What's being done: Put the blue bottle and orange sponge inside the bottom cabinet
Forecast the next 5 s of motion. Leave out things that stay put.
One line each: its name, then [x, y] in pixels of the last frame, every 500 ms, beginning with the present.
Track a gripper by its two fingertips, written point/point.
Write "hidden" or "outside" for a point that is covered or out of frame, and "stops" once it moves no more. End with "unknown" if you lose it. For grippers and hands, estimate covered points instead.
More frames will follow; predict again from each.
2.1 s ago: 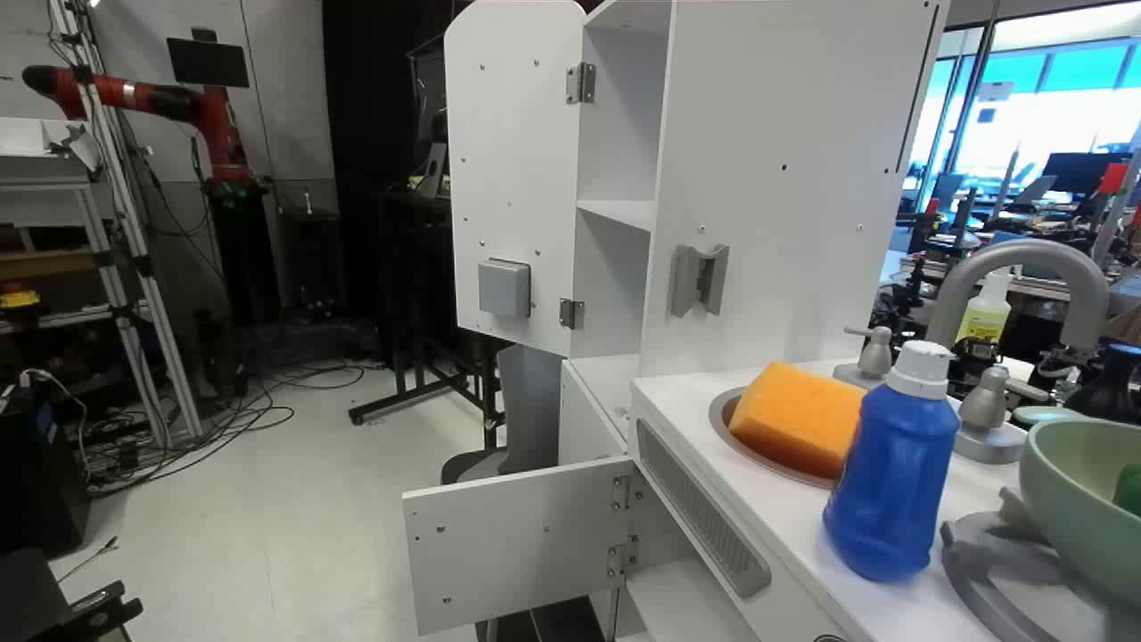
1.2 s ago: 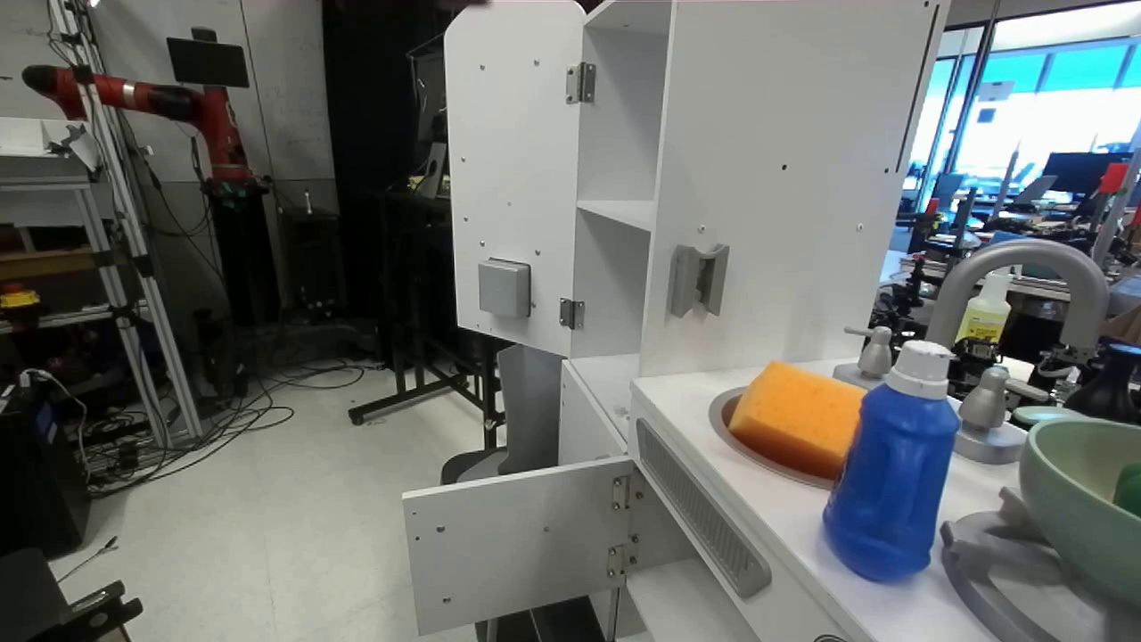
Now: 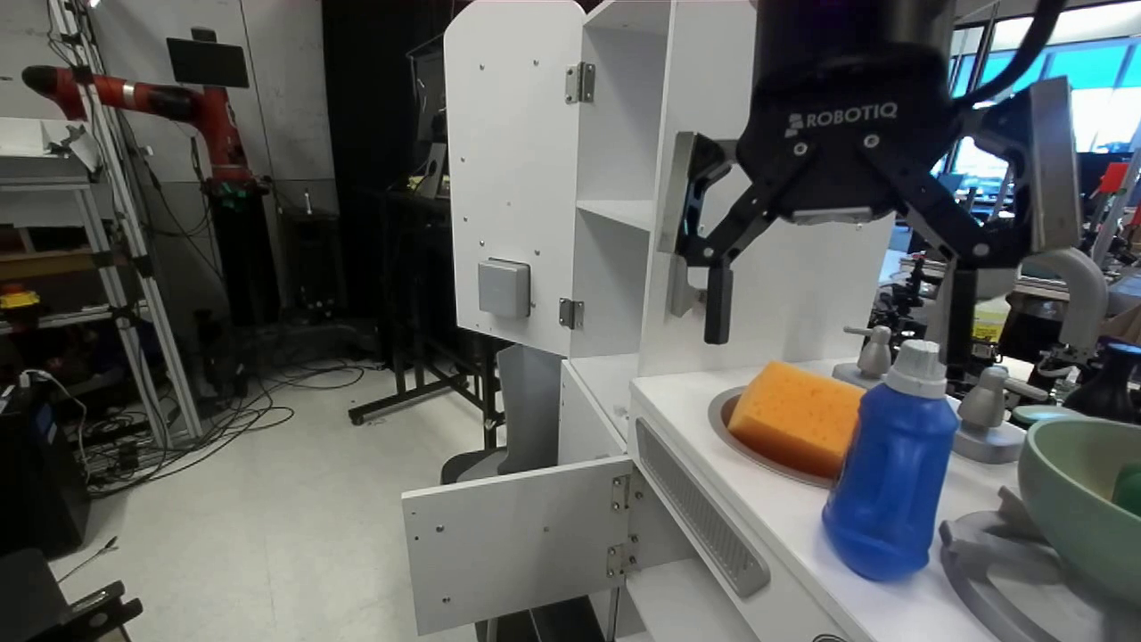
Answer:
blue bottle with white cap: [890, 467] [890, 467] [890, 467] [890, 467] [890, 467] [890, 467] [890, 467] [900, 467] [883, 454] [815, 445] [669, 464]
gripper: [949, 366]/[730, 348] [772, 414]/[557, 395] [814, 530]/[609, 465] [869, 478]/[709, 421] [894, 517]/[733, 464] [986, 534]/[786, 480] [1055, 522]/[835, 468] [1047, 499]/[845, 458] [962, 465]/[861, 447] [870, 433]/[796, 423] [729, 468]/[649, 460]

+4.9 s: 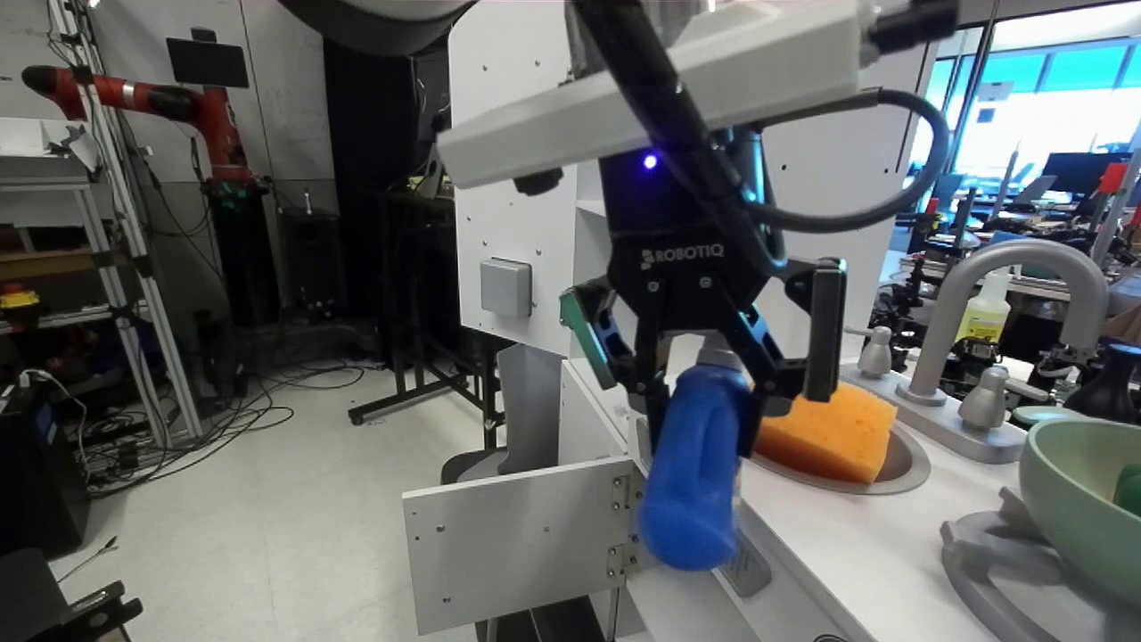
blue bottle with white cap: [695, 458] [496, 502] [408, 590] [488, 623] [563, 635] [634, 635] [704, 635] [708, 637] hidden [718, 635] [723, 635]
gripper: [752, 461]/[673, 453] [547, 499]/[490, 491] [444, 588]/[404, 580] outside/[497, 635] outside [678, 632]/[653, 617] outside outside outside outside outside

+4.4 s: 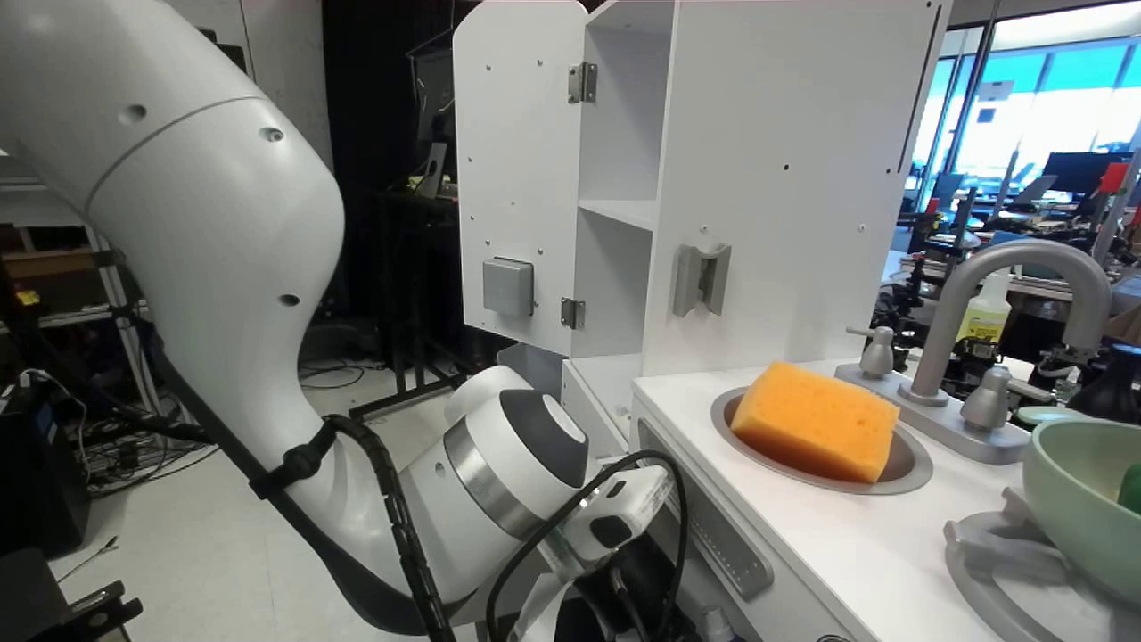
gripper: outside outside outside/[739, 639] outside/[695, 604] [713, 633]/[663, 595] [698, 617]/[618, 587] [689, 487]/[581, 476] [845, 237]/[701, 258] [887, 339]/[761, 317] [890, 398]/[783, 359] [858, 431]/[761, 392]

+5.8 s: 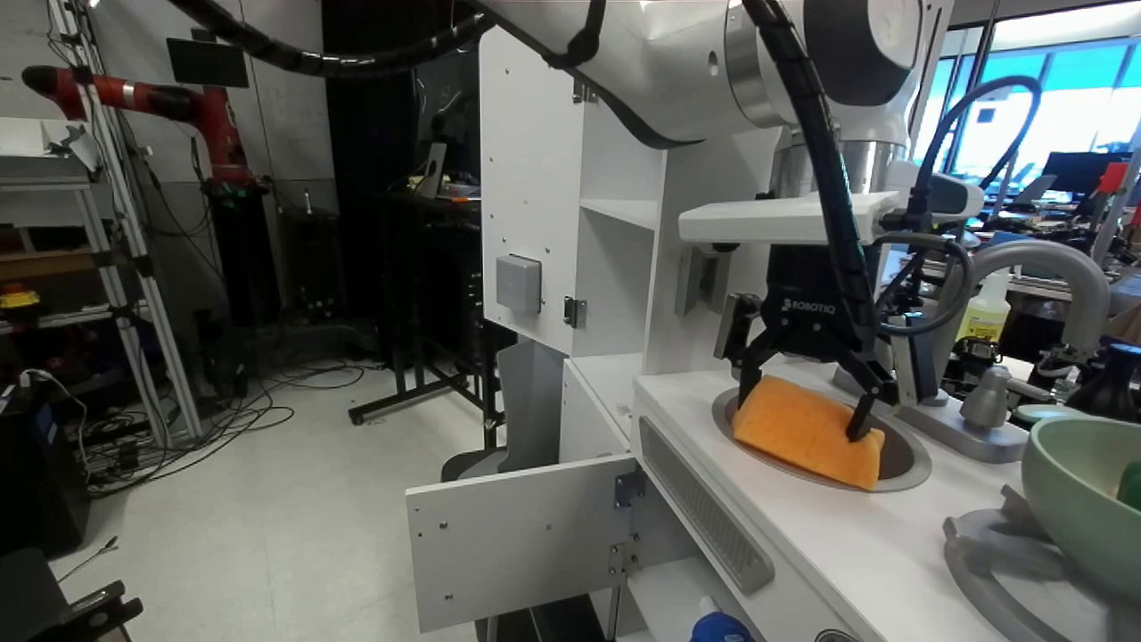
orange sponge: [808, 432] [808, 430] [814, 433] [836, 425] [861, 321] [798, 285] [712, 315] [581, 421] [444, 539] [371, 601] hidden
gripper: [857, 455]/[755, 419] [841, 458]/[769, 432] [811, 454]/[793, 447] [827, 437]/[817, 434] [852, 320]/[840, 319] [789, 280]/[777, 279] [705, 309]/[692, 308] [602, 353]/[588, 352] [431, 500]/[417, 500] outside outside

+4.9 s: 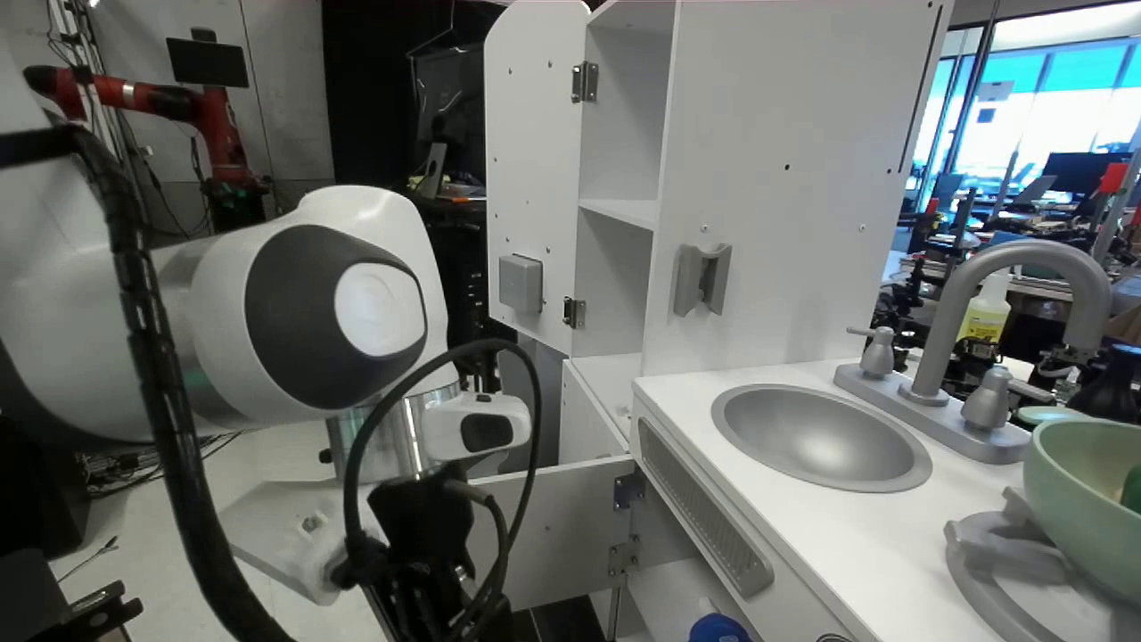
orange sponge: hidden hidden hidden [676, 636] [726, 620] [740, 622] [738, 621] [722, 615] stops
gripper: outside outside outside outside [712, 609]/[708, 602] [725, 613]/[711, 590] [734, 624]/[697, 571] [696, 640]/[647, 589] [657, 599]/[595, 561] [596, 510]/[521, 487] [526, 362]/[454, 357]

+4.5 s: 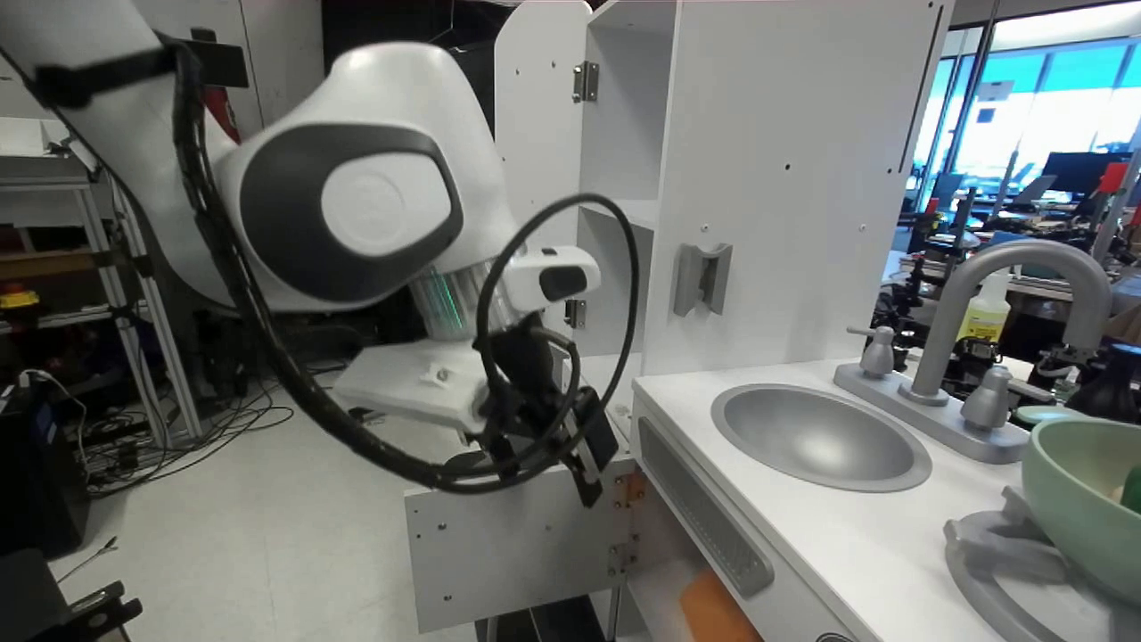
white rectangular cabinet door: [519, 542] [519, 542] [540, 550] [571, 562] [603, 574] [634, 579] [665, 583] [678, 585] stops
gripper: [592, 500]/[517, 479] [520, 356]/[449, 351] [488, 391]/[431, 383] [526, 498]/[471, 483] [593, 536]/[534, 518] [621, 548]/[560, 528] [606, 546]/[533, 534] [524, 511]/[436, 517] [376, 496]/[300, 487] [233, 434]/[204, 399] [17, 146]/[18, 145]

